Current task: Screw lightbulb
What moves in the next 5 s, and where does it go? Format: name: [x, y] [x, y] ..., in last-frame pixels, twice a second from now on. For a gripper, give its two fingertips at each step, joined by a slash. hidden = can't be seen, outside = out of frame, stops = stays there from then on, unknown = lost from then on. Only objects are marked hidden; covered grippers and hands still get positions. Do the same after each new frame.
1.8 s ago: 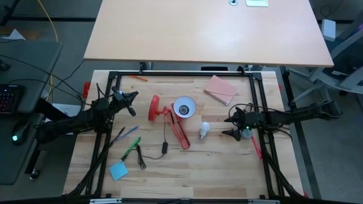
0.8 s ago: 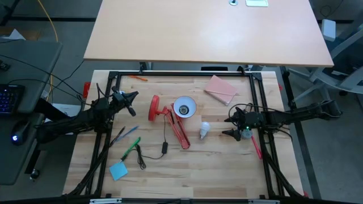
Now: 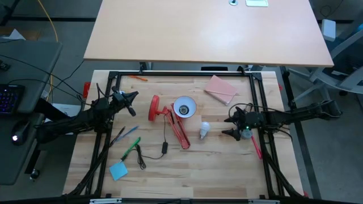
white lightbulb: [204, 130] [204, 130] [204, 130] [204, 130] [204, 130] [204, 130] [204, 130] [204, 130] [204, 129] [201, 116] [199, 104]
robot's left gripper: [138, 93]/[138, 93] [138, 93]/[138, 93] [138, 93]/[138, 93] [136, 90]/[136, 90] [142, 96]/[142, 96] [141, 104]/[142, 108] [136, 100]/[140, 107] [133, 99]/[138, 106] [135, 97]/[141, 103] [157, 85]/[159, 89] [173, 75]/[170, 78]
robot's right gripper: [221, 131]/[224, 121] [220, 104]/[219, 97] [211, 94]/[217, 87] [209, 86]/[216, 81] [222, 116]/[222, 116] [215, 141]/[217, 139] [202, 135]/[211, 137] [199, 130]/[208, 134] [202, 130]/[207, 131] [208, 101]/[213, 102] [194, 88]/[196, 85]

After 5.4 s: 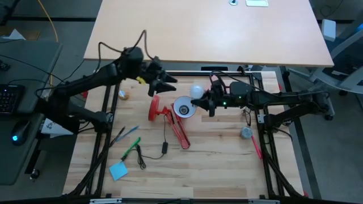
white lightbulb: [196, 95] [194, 104] [192, 111] [192, 113] [192, 113] [192, 113] [186, 111] [178, 108] [176, 106] [185, 106] [185, 106]
robot's left gripper: [177, 82]/[176, 89] [189, 92]/[186, 97] [191, 103]/[187, 109] [191, 109]/[187, 115] [193, 111]/[189, 117] [195, 109]/[194, 114] [190, 93]/[190, 98] [184, 96]/[185, 103] [184, 101]/[186, 107] [185, 102]/[187, 109] [185, 102]/[187, 111]
robot's right gripper: [192, 101]/[192, 97] [189, 113]/[190, 110] [188, 116]/[189, 113] [188, 117]/[188, 114] [187, 120]/[187, 116] [187, 120]/[187, 116] [192, 122]/[192, 117] [206, 105]/[209, 100] [210, 98]/[213, 94] stops

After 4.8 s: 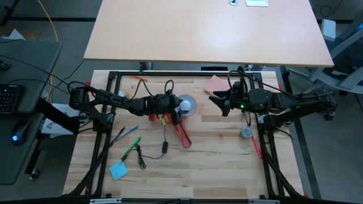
robot's left gripper: [185, 102]/[188, 110] [183, 99]/[187, 108] [184, 99]/[187, 109] [184, 102]/[186, 112] [183, 97]/[186, 106] [182, 97]/[186, 107] [180, 88]/[184, 100] [170, 85]/[176, 97] [162, 100]/[165, 104] [153, 100]/[153, 100] [147, 97]/[147, 97]
robot's right gripper: [210, 97]/[213, 92] [210, 97]/[213, 92] [210, 97]/[213, 92] [210, 97]/[213, 92] [210, 97]/[213, 92] [210, 96]/[213, 92] [210, 97]/[213, 92] [201, 96]/[202, 95] [191, 101]/[191, 101] [190, 109]/[190, 109] [188, 108]/[188, 108]

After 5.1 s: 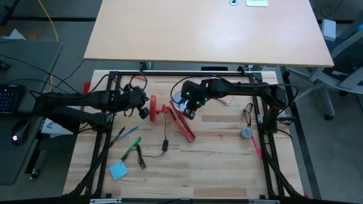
white lightbulb: [185, 105] [185, 105] [184, 102] [185, 97] [185, 96] [185, 97] [185, 97] [184, 94] [184, 95] [185, 99] [187, 104]
red desk lamp: [175, 113] [175, 113] [176, 111] [178, 108] [179, 108] [179, 108] [179, 107] [178, 104] [178, 105] [178, 108] [178, 112]
robot's left gripper: [148, 98]/[148, 98] [153, 102]/[153, 102] [156, 103]/[156, 103] [157, 104]/[157, 104] [157, 104]/[157, 104] [157, 104]/[157, 104] [158, 104]/[158, 104] [161, 107]/[161, 107] [165, 96]/[165, 96] [171, 78]/[171, 78] [175, 89]/[175, 89]
robot's right gripper: [188, 108]/[188, 108] [188, 105]/[188, 105] [187, 101]/[187, 101] [185, 93]/[185, 93] [191, 97]/[191, 97] [191, 101]/[191, 101] [190, 101]/[190, 101] [185, 95]/[185, 95] [192, 90]/[192, 90] [192, 96]/[192, 96] [191, 95]/[191, 95]

